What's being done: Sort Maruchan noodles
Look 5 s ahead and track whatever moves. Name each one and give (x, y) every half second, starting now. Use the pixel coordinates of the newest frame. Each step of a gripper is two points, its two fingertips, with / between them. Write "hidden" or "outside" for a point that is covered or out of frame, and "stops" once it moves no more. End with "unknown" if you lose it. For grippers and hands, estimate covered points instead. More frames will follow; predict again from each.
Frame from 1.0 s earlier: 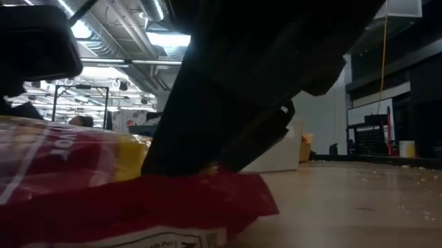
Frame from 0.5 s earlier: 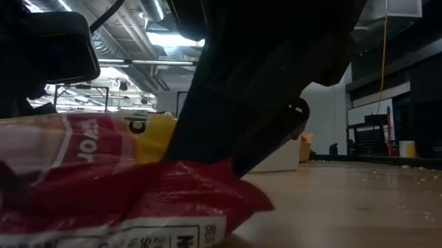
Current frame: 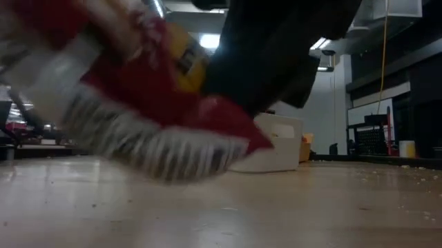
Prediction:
red Maruchan noodle packet: (131, 91) (205, 56) (232, 66) (234, 92) (241, 98) (240, 102) (241, 105) (243, 108) (252, 110) (257, 111) (257, 111)
red Maruchan noodle packet: hidden (235, 116) (235, 120) (235, 124) (235, 126) (236, 128) (236, 129) (238, 131) (242, 132) stops
robot's left gripper: (80, 68)/(71, 42) (155, 31)/(154, 11) (206, 67)/(208, 57) (187, 113)/(190, 106) (173, 116)/(175, 108) (170, 114)/(172, 106) (170, 114)/(172, 106) (178, 117)/(180, 110) (183, 59)/(184, 50) outside outside
robot's right gripper: (193, 130)/(197, 135) (244, 65)/(244, 66) (249, 82)/(249, 82) (251, 97)/(251, 97) (261, 99)/(260, 99) (257, 86)/(257, 88) (216, 76)/(218, 80) (226, 118)/(228, 119) (233, 46)/(234, 50) outside (347, 19)/(346, 28)

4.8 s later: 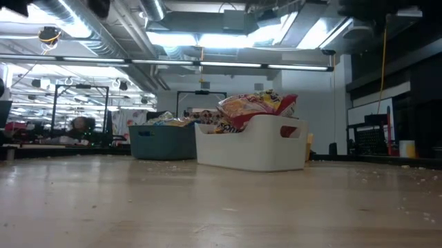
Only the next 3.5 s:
robot's left gripper: outside (99, 10)/(92, 1) (91, 24)/(83, 15) (84, 46)/(75, 37) stops
robot's right gripper: outside/(335, 8) (337, 64)/(336, 73) (340, 70)/(338, 79) (343, 74)/(340, 82) (350, 73)/(345, 82) stops

